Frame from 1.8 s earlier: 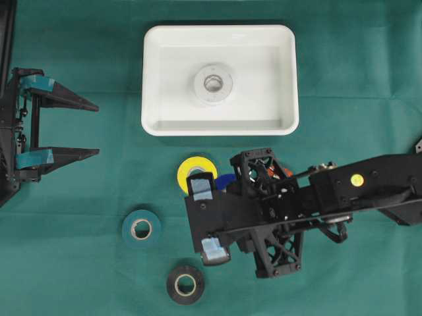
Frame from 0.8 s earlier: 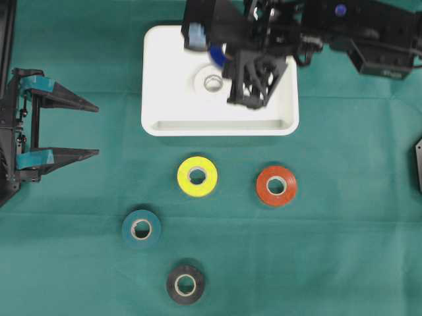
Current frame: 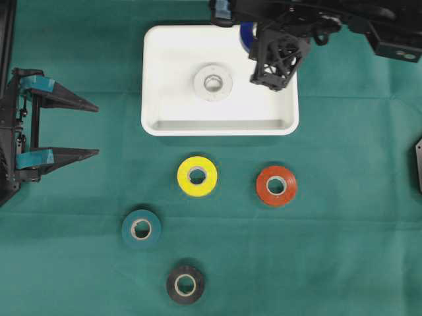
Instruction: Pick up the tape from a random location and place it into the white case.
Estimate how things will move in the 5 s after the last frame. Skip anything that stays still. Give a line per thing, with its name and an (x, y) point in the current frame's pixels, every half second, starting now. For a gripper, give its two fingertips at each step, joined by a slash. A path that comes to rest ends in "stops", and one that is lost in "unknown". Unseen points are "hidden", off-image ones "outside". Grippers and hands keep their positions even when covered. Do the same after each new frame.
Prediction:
blue tape roll: (262, 34) (268, 37) (268, 37) (268, 37) (268, 37) (263, 64) (262, 80) stops
robot's right gripper: (249, 56)/(256, 39) (256, 57)/(262, 40) (256, 56)/(263, 40) (256, 56)/(262, 40) (256, 57)/(262, 40) (251, 81)/(257, 67) (249, 97)/(254, 84) (248, 97)/(254, 84) (247, 100)/(255, 81) (248, 102)/(262, 67) (252, 80)/(268, 41)

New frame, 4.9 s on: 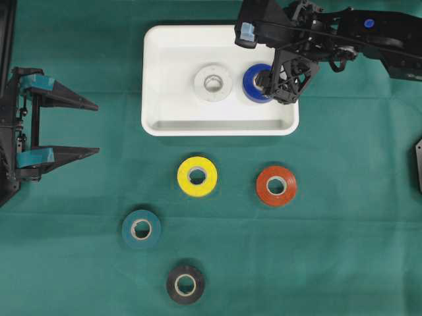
robot's left gripper: (98, 106)/(97, 154) (96, 105)/(97, 152) (96, 103)/(97, 150) (96, 103)/(97, 150) (96, 103)/(96, 150) (96, 104)/(97, 151) (96, 104)/(97, 151) (97, 140)/(89, 188) (96, 169)/(80, 217) (109, 173)/(94, 221) (136, 180)/(121, 229)
robot's right gripper: (252, 80)/(268, 42) (238, 116)/(249, 74) (237, 144)/(244, 98) (303, 137)/(308, 86) (357, 148)/(358, 100) (352, 160)/(352, 115) stops

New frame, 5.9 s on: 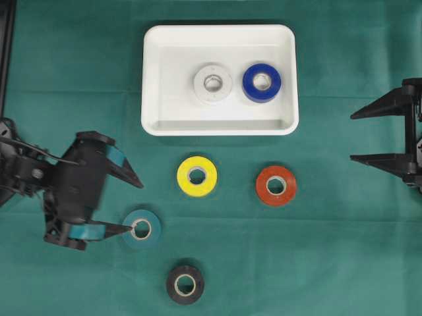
teal tape roll: (141, 228) (141, 228) (141, 228) (141, 228) (141, 228) (141, 228) (141, 228) (140, 225) (139, 224) (136, 222) (131, 219)
robot's left gripper: (143, 184)/(129, 231) (145, 185)/(132, 231) (147, 185)/(134, 232) (146, 185)/(134, 232) (147, 190)/(135, 232) (151, 194)/(140, 233) (150, 192)/(141, 231) (146, 208)/(144, 216) (146, 207)/(144, 215) (146, 205)/(144, 213) (142, 197)/(140, 207)

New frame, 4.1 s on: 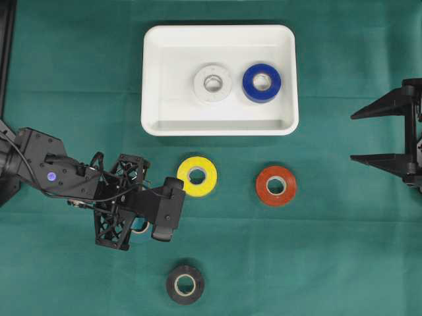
teal tape roll: (139, 224) (135, 221) (130, 219) (128, 217) (128, 217) (134, 210) (147, 173) (159, 118) (167, 93) (175, 68) (174, 65)
robot's left gripper: (145, 207)/(143, 215) (145, 203)/(142, 212) (140, 194)/(137, 205) (136, 191)/(133, 202) (136, 190)/(133, 201) (137, 190)/(135, 201) (155, 146)/(154, 157) (156, 86)/(158, 96) (150, 52)/(152, 61) (173, 46)/(175, 55) (172, 42)/(174, 52)

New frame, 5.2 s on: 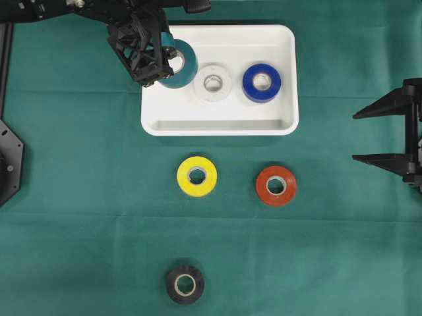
teal tape roll: (174, 63) (174, 63) (173, 70) (175, 84) (175, 90) (175, 90) (176, 93) (176, 94) (176, 94) hidden hidden
robot's left gripper: (172, 42)/(174, 51) (171, 42)/(174, 51) (171, 50)/(173, 59) (173, 69)/(175, 77) (172, 74)/(174, 81) (173, 73)/(176, 81) (170, 60)/(180, 94) (167, 48)/(177, 85) (164, 42)/(175, 80) (191, 101)/(191, 143) (182, 104)/(181, 147)

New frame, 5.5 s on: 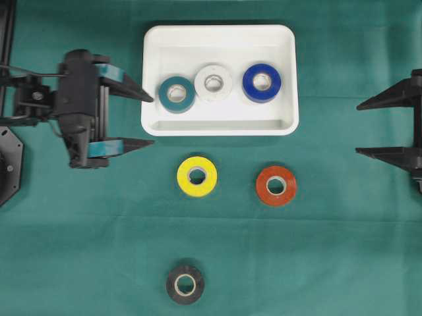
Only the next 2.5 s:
robot's left gripper: (152, 99)/(151, 146) (122, 89)/(123, 140) (104, 92)/(105, 142) (102, 96)/(103, 145) stops
robot's right gripper: (359, 152)/(360, 105) (364, 147)/(366, 98) (365, 146)/(366, 96) (362, 147)/(363, 97) stops

